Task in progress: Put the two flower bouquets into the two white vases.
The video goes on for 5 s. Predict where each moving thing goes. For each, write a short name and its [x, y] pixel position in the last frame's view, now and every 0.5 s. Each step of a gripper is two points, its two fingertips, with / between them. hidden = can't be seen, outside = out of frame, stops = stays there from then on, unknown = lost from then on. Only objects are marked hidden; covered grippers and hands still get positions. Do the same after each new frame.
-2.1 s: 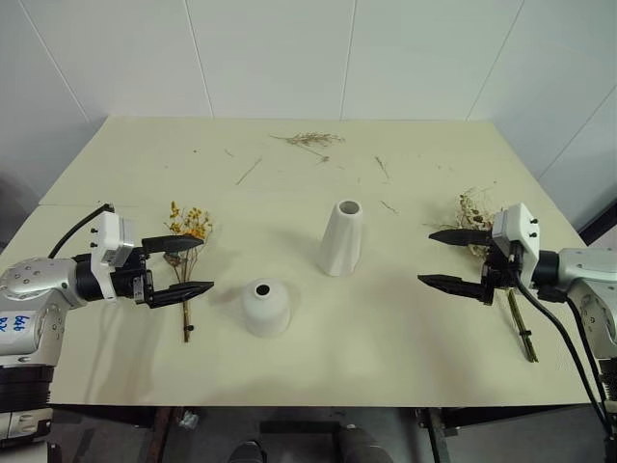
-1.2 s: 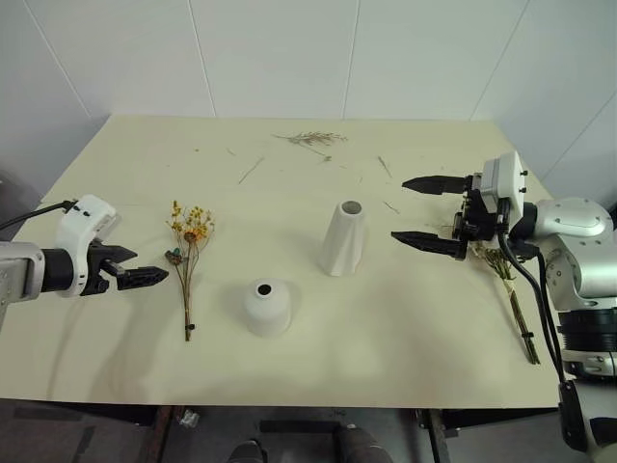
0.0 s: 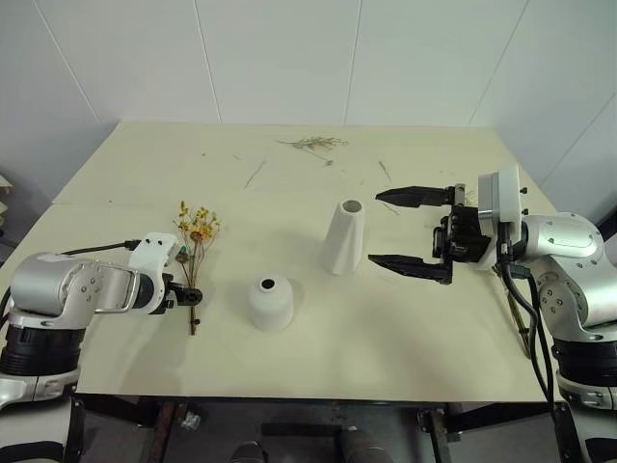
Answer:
yellow flower bouquet: [195, 251] [208, 251] [180, 154] [172, 90] [205, 110] [238, 130] [248, 141] [241, 136] [237, 132] [244, 142] [255, 160]
left gripper: [196, 292]/[202, 297] [186, 289]/[189, 296] [193, 224]/[196, 229] [210, 185]/[214, 189] [237, 209]/[241, 213] [264, 233]/[268, 236] [273, 243]/[277, 246] [268, 239]/[272, 243] [264, 237]/[267, 240] [267, 243]/[271, 247] [273, 252]/[277, 256]
right gripper: [375, 197]/[367, 257] [378, 191]/[368, 250] [393, 191]/[380, 247] [403, 196]/[389, 250] [402, 205]/[390, 260] [401, 215]/[392, 271] [403, 223]/[395, 277] stops

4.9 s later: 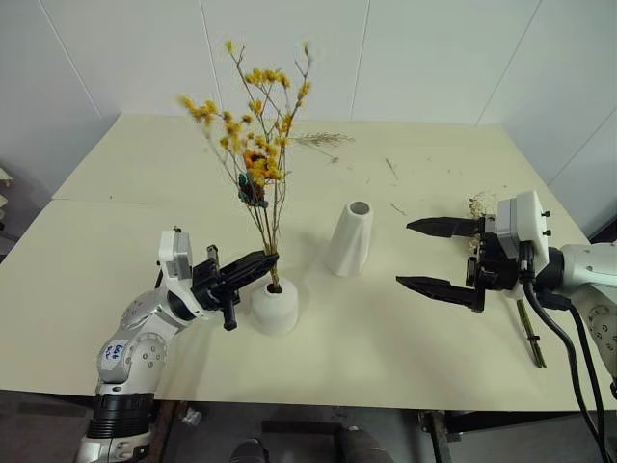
yellow flower bouquet: [259, 160] [236, 157] [238, 154] [257, 169] [262, 201] [263, 217] [250, 223] [263, 218] [242, 217] [235, 216] [236, 215]
pink and white flower bouquet: [505, 260] [505, 260] [505, 260] [505, 260] [506, 261] [510, 261] [502, 255] [500, 253] [469, 206] [461, 83] [457, 12]
left gripper: [275, 253]/[279, 257] [267, 251]/[271, 255] [261, 250]/[265, 254] [275, 255]/[279, 258] [264, 261]/[268, 279] [222, 264]/[218, 310] [240, 247]/[232, 300] [237, 243]/[224, 300] [210, 227]/[206, 279] [191, 212]/[194, 255] [185, 188]/[191, 230]
right gripper: [406, 226]/[396, 278] [406, 227]/[395, 280] [405, 226]/[393, 279] [405, 225]/[393, 276] [419, 222]/[404, 271] [487, 212]/[460, 245] [521, 271]/[512, 279] [499, 286]/[492, 294] [475, 250]/[470, 256] [442, 161]/[438, 166] [408, 92]/[402, 97]

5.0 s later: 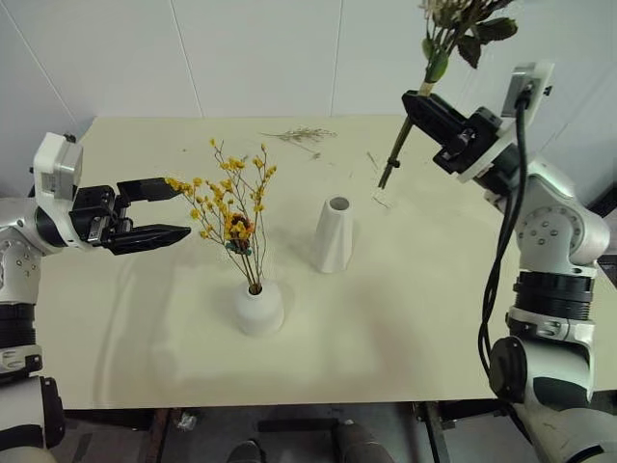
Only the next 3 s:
pink and white flower bouquet: [457, 12] [424, 29] [392, 46] [382, 76] [405, 99] [386, 125] [380, 143]
left gripper: [185, 188]/[191, 230] [181, 197]/[187, 237] [177, 206]/[184, 245] [177, 210]/[184, 248] [179, 208]/[187, 246] [183, 212]/[192, 251] [181, 219]/[190, 257]
right gripper: [408, 92]/[402, 97] [380, 107]/[375, 113] [353, 123]/[348, 128] [339, 143]/[330, 155] [342, 148]/[323, 177] [345, 170]/[322, 203] [408, 200]/[391, 239]

